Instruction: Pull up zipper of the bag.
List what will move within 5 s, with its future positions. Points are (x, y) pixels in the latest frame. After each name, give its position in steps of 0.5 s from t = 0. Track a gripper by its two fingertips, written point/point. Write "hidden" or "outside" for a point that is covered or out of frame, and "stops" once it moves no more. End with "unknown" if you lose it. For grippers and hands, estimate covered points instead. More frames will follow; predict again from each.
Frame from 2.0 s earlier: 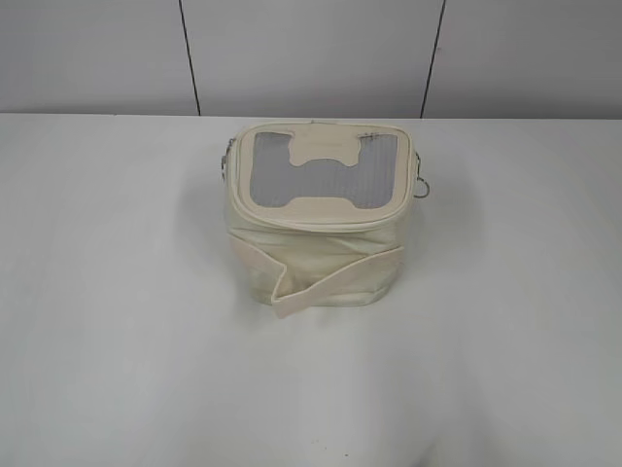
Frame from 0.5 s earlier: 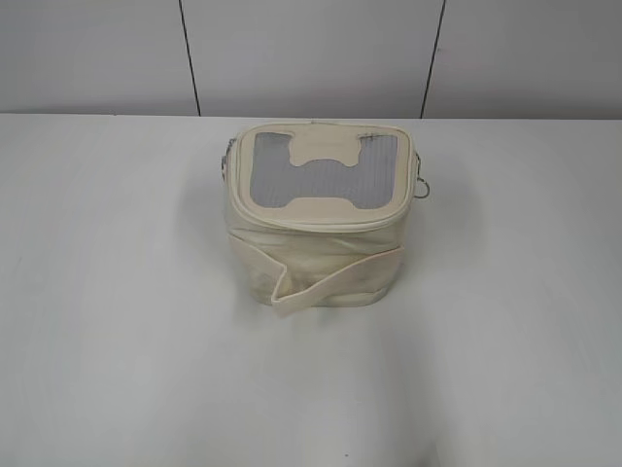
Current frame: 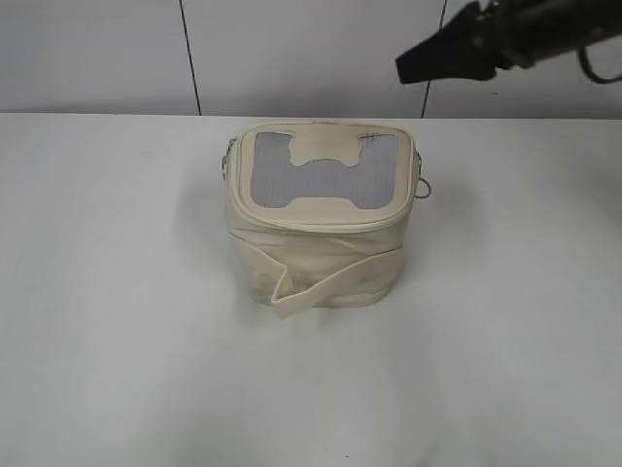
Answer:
metal ring zipper pull: (225, 160) (225, 160) (222, 161) (221, 158) (221, 158) (221, 158) (219, 153) (215, 154) (205, 166) (227, 228) (282, 248)
robot's left gripper: outside outside outside outside (141, 160)/(169, 174) (194, 167)/(225, 187) (203, 153)/(233, 168) (219, 166)/(219, 166) (194, 184)/(194, 184) (215, 264)/(215, 264) (291, 280)/(291, 280)
robot's right gripper: (401, 72)/(424, 65) (279, 97)/(292, 90) (275, 143)/(284, 138) (279, 139)/(281, 137) stops

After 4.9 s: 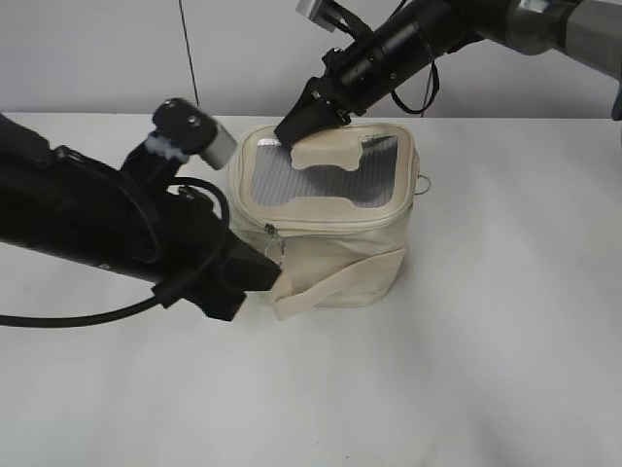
metal ring zipper pull: (274, 247) (322, 256) (324, 257) (316, 256) (314, 256) (316, 255) (315, 253) (315, 252) (316, 251) stops
metal ring zipper pull: (421, 179) (421, 179) (421, 179) (421, 179) (421, 179) hidden hidden hidden hidden hidden (423, 215)
robot's left gripper: (271, 278)/(271, 278) (332, 294)/(332, 295) (293, 287)/(315, 312) (242, 87)/(262, 95) (349, 90)/(365, 103) (358, 135)/(366, 143) (360, 139)/(362, 141) stops
robot's right gripper: (279, 137)/(281, 137) (279, 138)/(281, 138) (309, 95)/(326, 98) (438, 99)/(448, 108) (457, 146)/(477, 147) (444, 171)/(464, 167) (426, 193)/(447, 174) (400, 205)/(422, 189) (388, 188)/(402, 179) (401, 212)/(414, 204) (422, 242)/(434, 233)

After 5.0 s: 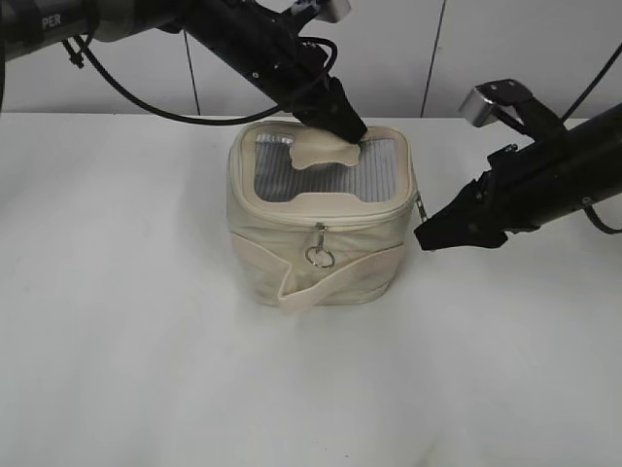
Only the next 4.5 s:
metal ring zipper pull: (320, 249) (324, 243) hidden hidden hidden (304, 241) stops
metal ring zipper pull: (423, 215) (362, 239) (312, 239) (314, 240) (316, 241) stops
robot's left gripper: (359, 137)/(361, 138) (363, 131)/(365, 131) (361, 127)/(374, 130) (322, 64)/(336, 66) (78, 33)/(100, 41) outside stops
robot's right gripper: (422, 242)/(434, 233) (330, 259)/(346, 249) (324, 272)/(349, 265) (459, 249)/(493, 244) (618, 352)/outside outside stops

